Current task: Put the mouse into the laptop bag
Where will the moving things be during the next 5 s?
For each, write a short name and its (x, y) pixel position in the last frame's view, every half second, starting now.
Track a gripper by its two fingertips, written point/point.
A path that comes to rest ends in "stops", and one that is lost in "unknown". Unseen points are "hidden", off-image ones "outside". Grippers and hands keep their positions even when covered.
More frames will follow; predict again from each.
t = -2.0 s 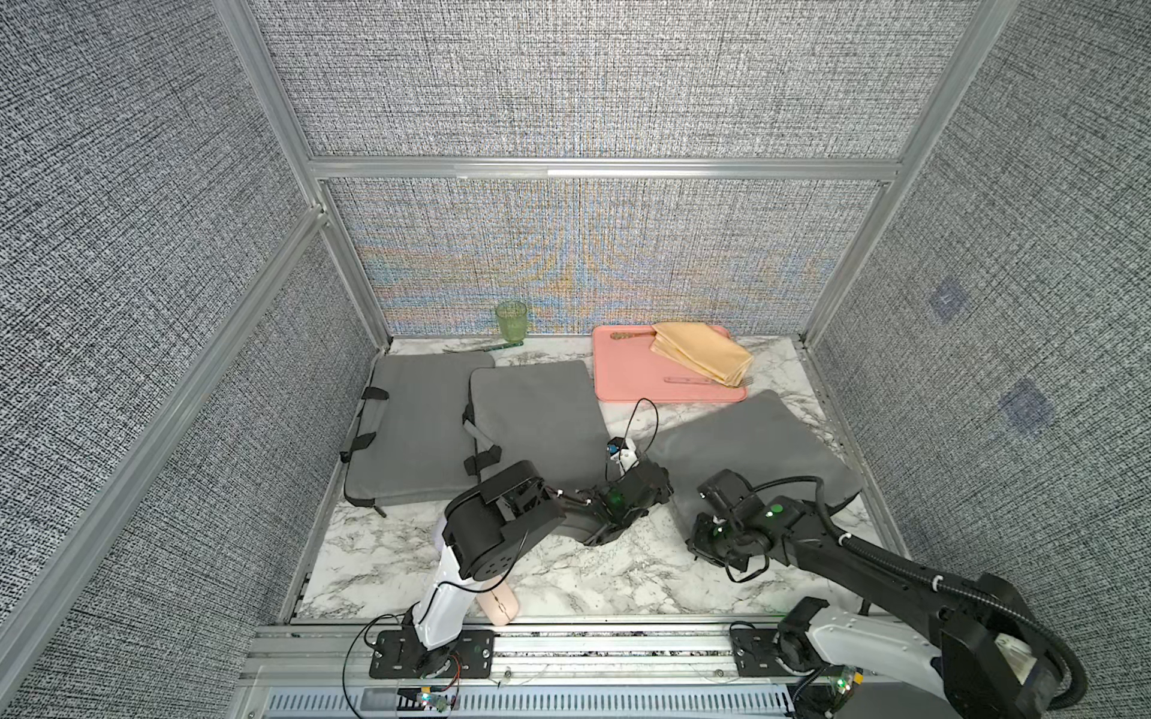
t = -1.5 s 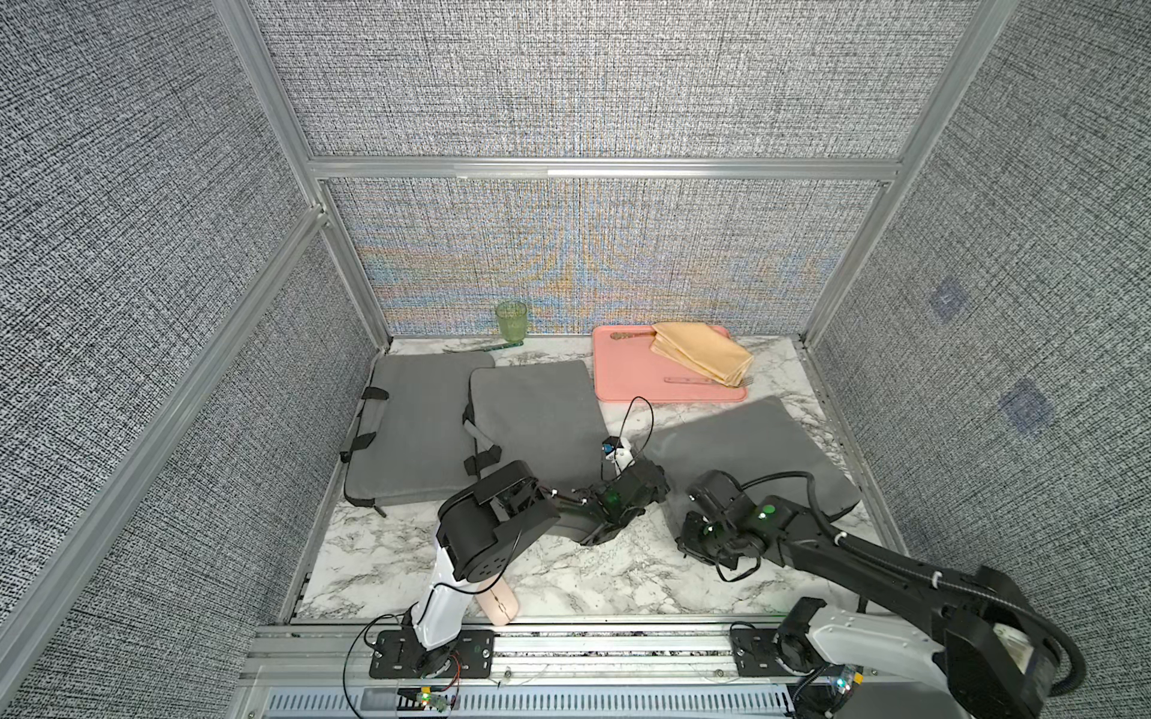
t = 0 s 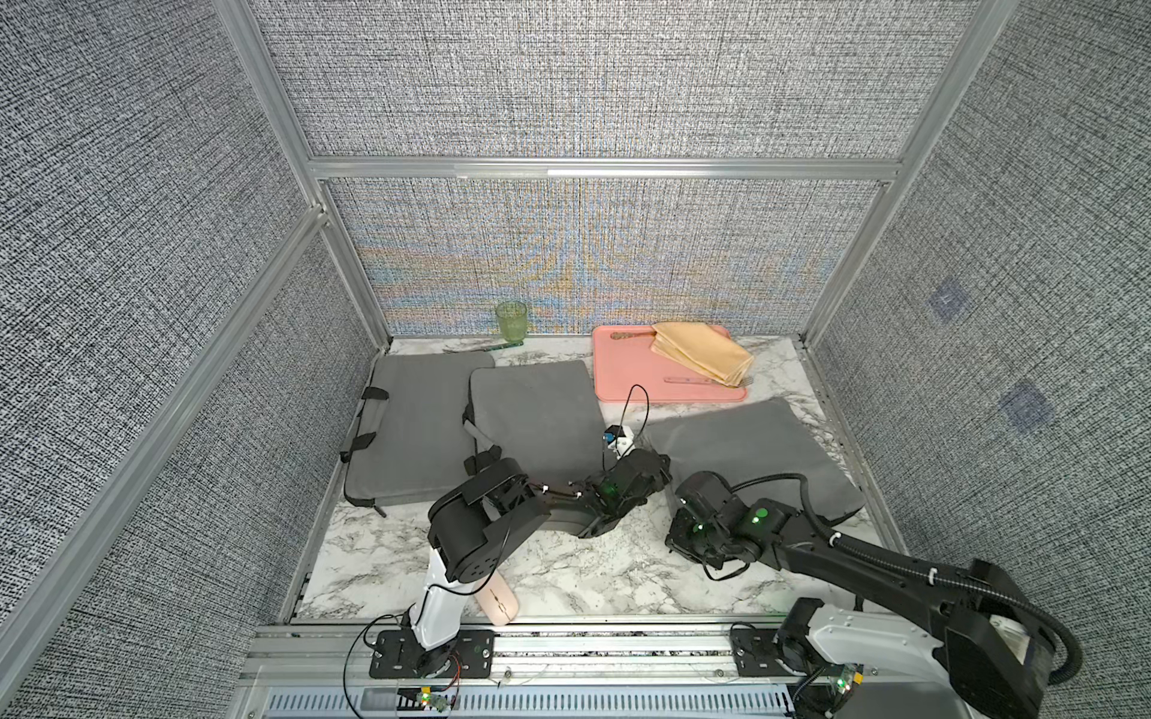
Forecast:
pink computer mouse: (493, 593) (493, 593) (493, 593) (493, 593) hidden hidden hidden hidden (615, 546) (665, 543) (763, 519)
robot's left gripper: (667, 462)/(670, 460) (647, 465)/(667, 452) (531, 441)/(569, 416) (410, 510)/(457, 483) (390, 529)/(442, 501) (450, 499)/(502, 484) (517, 472)/(566, 466) (530, 471)/(578, 466) (533, 472)/(580, 468) (550, 472)/(595, 471) (663, 473)/(705, 490)
robot's right gripper: (670, 543)/(670, 543) (644, 510)/(674, 520) (590, 544)/(635, 530) (482, 600)/(525, 566) (487, 602)/(510, 582) (553, 560)/(574, 550) (619, 546)/(643, 541) (597, 547)/(641, 539) (595, 532)/(624, 528) (640, 525)/(665, 524) (765, 482)/(790, 497)

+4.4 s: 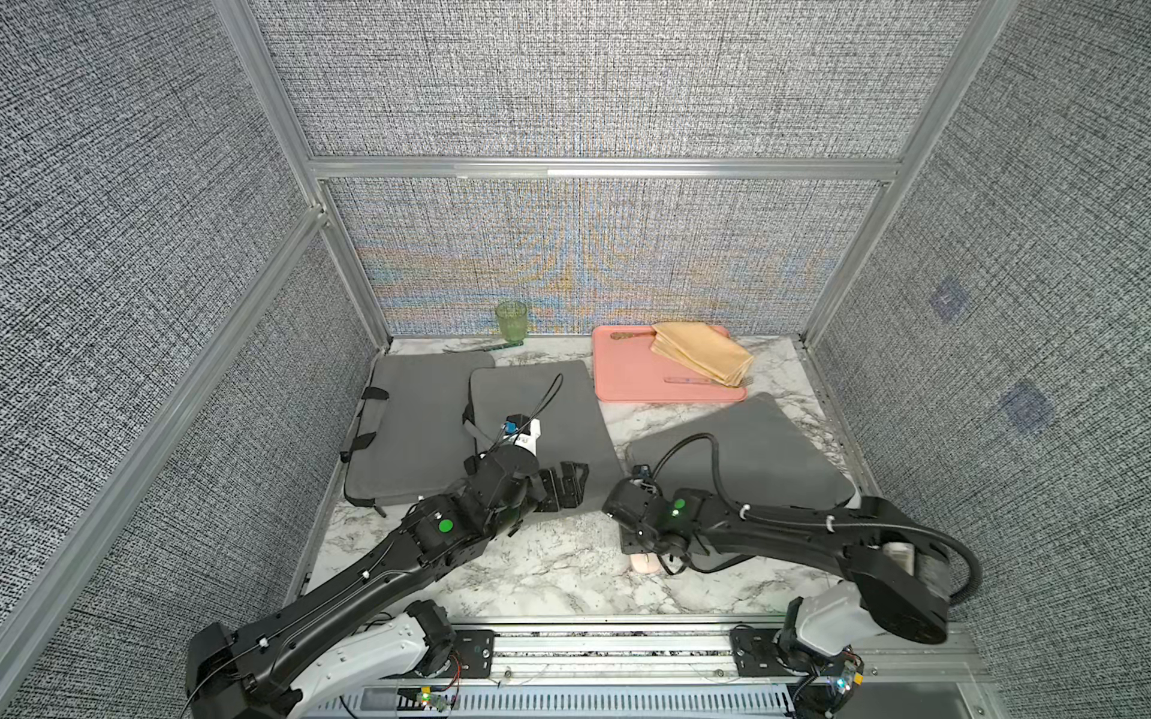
pink computer mouse: (642, 550) (750, 520) (815, 514) (811, 519) (807, 524) (802, 527) (796, 512) (790, 498) (791, 500) (789, 502) hidden
robot's left gripper: (541, 471)/(586, 469) (633, 471)/(676, 484) (732, 502)/(767, 531) (744, 500)/(769, 526) (753, 476)/(754, 477) (757, 443)/(759, 444) (758, 443)/(760, 444) (759, 441)/(761, 442) (753, 445)/(755, 446) (755, 454)/(757, 455) (761, 451)/(762, 451)
robot's right gripper: (624, 533)/(650, 531) (745, 488)/(771, 500) (818, 483)/(839, 505) (822, 504)/(839, 529) (816, 504)/(832, 529) (804, 504)/(816, 528) (794, 475)/(808, 499) (790, 462)/(808, 497) (807, 466)/(817, 500) (790, 491)/(797, 519) (775, 469)/(779, 494)

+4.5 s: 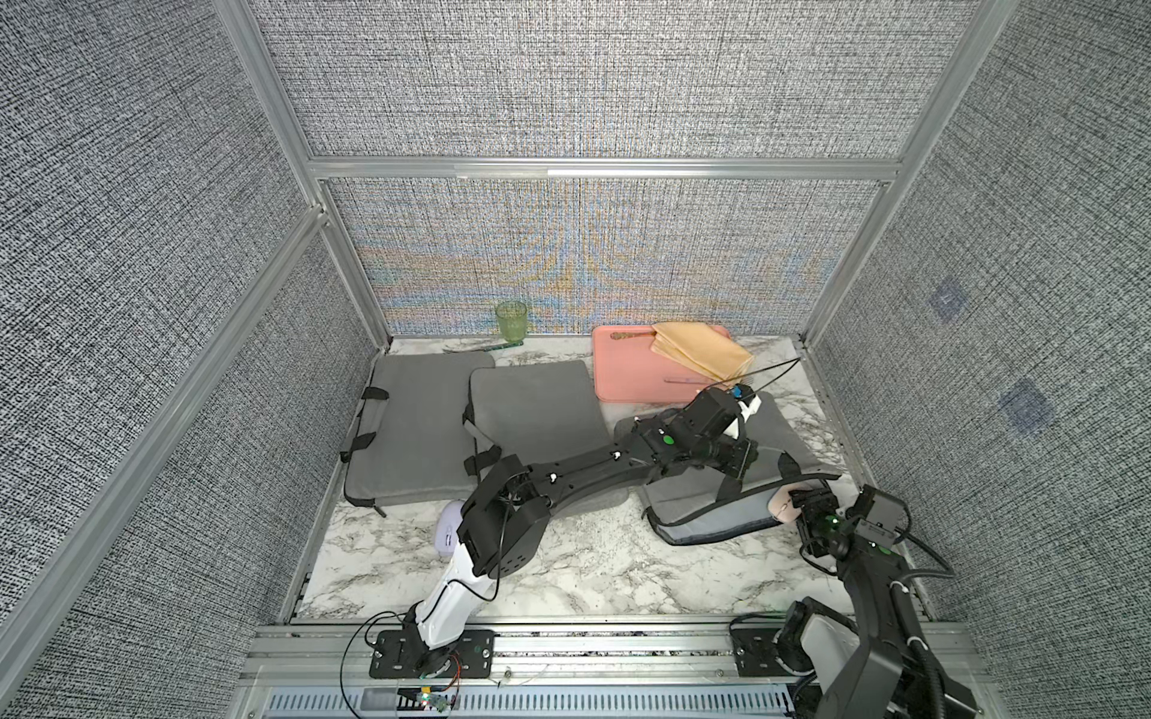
robot's left gripper: (755, 454)/(757, 455) (761, 451)/(762, 451) (698, 422)/(740, 432) (591, 446)/(629, 435) (549, 453)/(581, 436) (527, 466)/(561, 450) (523, 468)/(556, 451) (531, 468)/(565, 451) (602, 499)/(633, 486) (644, 485)/(645, 484) (635, 470)/(660, 457)
robot's right gripper: (790, 491)/(797, 519) (775, 469)/(779, 494) (795, 484)/(809, 517) (678, 491)/(710, 506) (614, 513)/(637, 525) (619, 518)/(637, 531) (632, 507)/(644, 516) (630, 511)/(630, 512) (626, 520)/(627, 521) (634, 524)/(635, 524) (664, 534)/(665, 535)

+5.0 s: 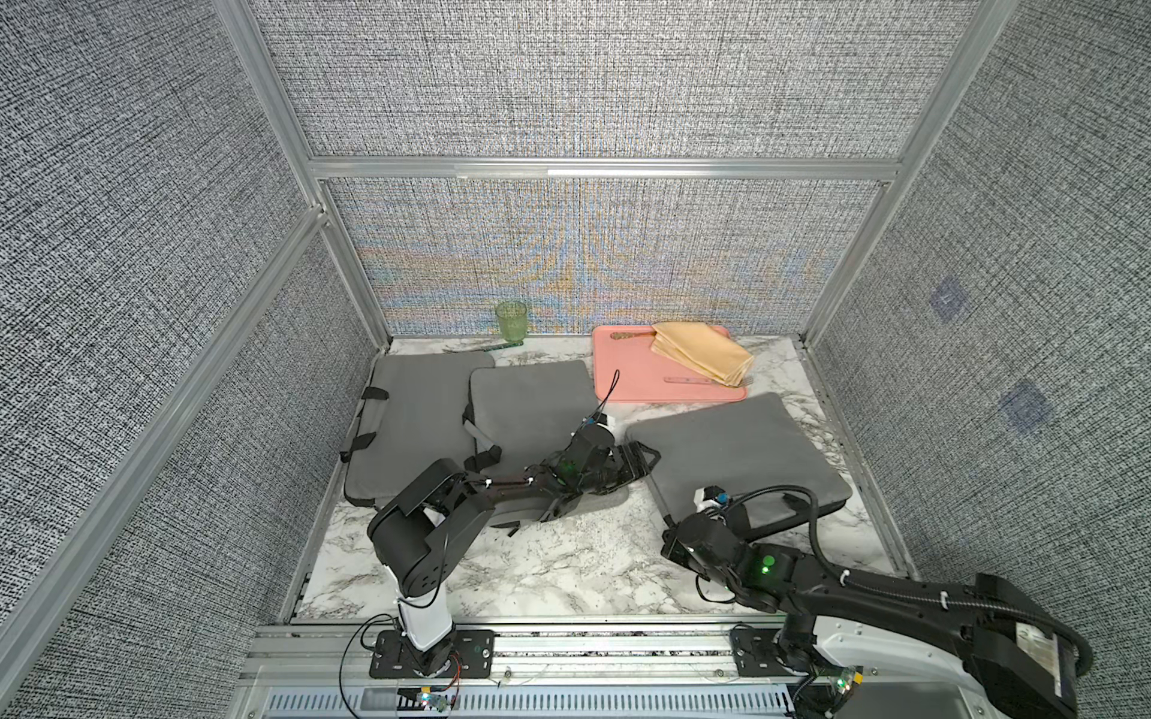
grey laptop bag: (736, 466) (729, 462) (722, 458) (715, 459) (708, 463) (707, 454) (696, 447) (685, 441) (679, 435) (672, 429) (669, 426)
robot's left gripper: (635, 470)/(659, 457) (653, 496)/(674, 485) (643, 465)/(646, 463) (623, 459)/(648, 447) (624, 501)/(647, 492) (636, 477)/(639, 476) (618, 449)/(621, 448) (595, 406)/(598, 404) (599, 421)/(602, 419) stops
robot's right gripper: (664, 534)/(665, 535) (654, 526)/(655, 526) (650, 533)/(650, 533) (649, 533)/(649, 533) (620, 521)/(621, 521) (647, 510)/(647, 510) (694, 518)/(695, 519) (730, 553)/(730, 553) (693, 538)/(706, 541) (665, 510)/(687, 515) (680, 501)/(681, 501)

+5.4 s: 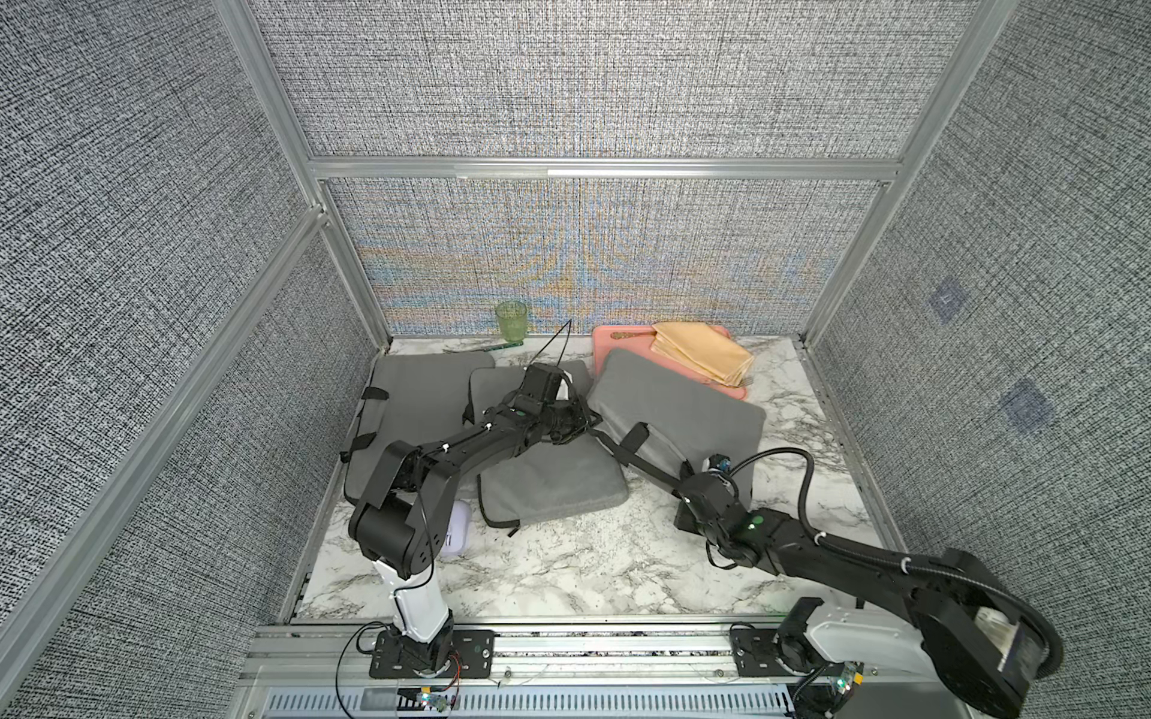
grey laptop bag: (674, 426) (665, 431) (678, 446) (670, 446) (664, 445) (657, 441) (651, 437) (647, 435) stops
robot's left gripper: (596, 419)/(599, 417) (584, 410)/(586, 408) (583, 427)/(616, 410) (588, 462)/(624, 446) (641, 512)/(673, 501) (658, 484)/(662, 483) (651, 477)/(655, 476) (648, 482)/(658, 479) (658, 529)/(691, 523) (667, 517)/(669, 517) (658, 517)/(660, 516)
robot's right gripper: (687, 506)/(688, 507) (711, 533)/(712, 533) (683, 545)/(684, 546) (664, 540)/(665, 540) (661, 539)/(662, 539) (665, 541)/(665, 541) (689, 534)/(690, 534) (685, 531)/(686, 531) (671, 537)/(672, 537) (673, 532)/(674, 532) (682, 525)/(683, 525)

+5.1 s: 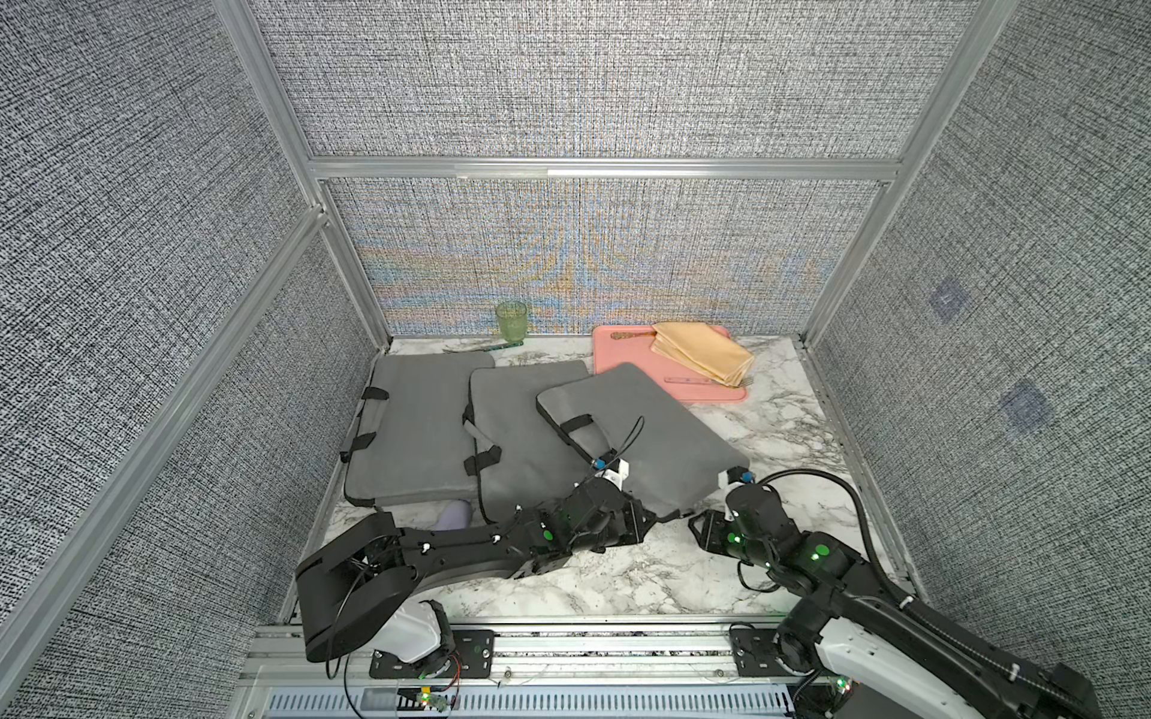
grey laptop bag: (640, 439) (631, 440) (636, 444) (678, 451) (743, 465) (783, 469) (800, 471) stops
robot's left gripper: (653, 518)/(655, 518) (622, 530)/(624, 530) (606, 527)/(608, 527) (637, 513)/(639, 513) (705, 521)/(707, 521) (750, 529)/(752, 529) (760, 536)/(762, 536) (733, 505)/(780, 507) (503, 438)/(550, 425) (469, 460)/(509, 441) (498, 461)/(535, 444)
robot's right gripper: (687, 523)/(700, 526) (706, 499)/(747, 520) (691, 478)/(708, 491) (753, 509)/(754, 511) (811, 541)/(812, 544) (829, 503)/(858, 554) (865, 476)/(892, 529) (816, 456)/(849, 499) (647, 463)/(688, 474) (584, 443)/(617, 446) (610, 458)/(613, 459)

